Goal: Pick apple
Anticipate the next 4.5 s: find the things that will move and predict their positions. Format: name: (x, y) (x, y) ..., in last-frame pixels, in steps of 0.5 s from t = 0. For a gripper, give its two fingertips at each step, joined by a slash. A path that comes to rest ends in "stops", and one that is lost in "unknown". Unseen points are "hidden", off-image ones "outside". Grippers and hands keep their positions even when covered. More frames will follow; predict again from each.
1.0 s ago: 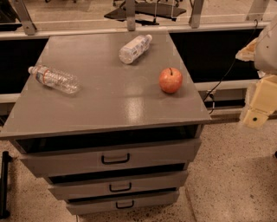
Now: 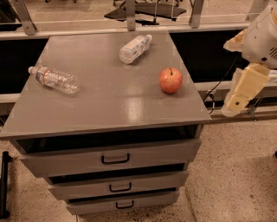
red apple: (171, 80) (171, 80) (171, 80) (171, 80) (171, 80) (171, 80) (171, 80) (171, 80) (173, 73) (174, 61)
robot gripper: (226, 114)/(225, 46) (203, 109)/(204, 48) (187, 104)/(191, 49) (176, 99)/(182, 50) (165, 94)/(174, 51) (166, 93)/(175, 56) (167, 92)/(177, 60) (167, 89)/(173, 67) (168, 82)/(173, 62) (171, 70)/(174, 49)

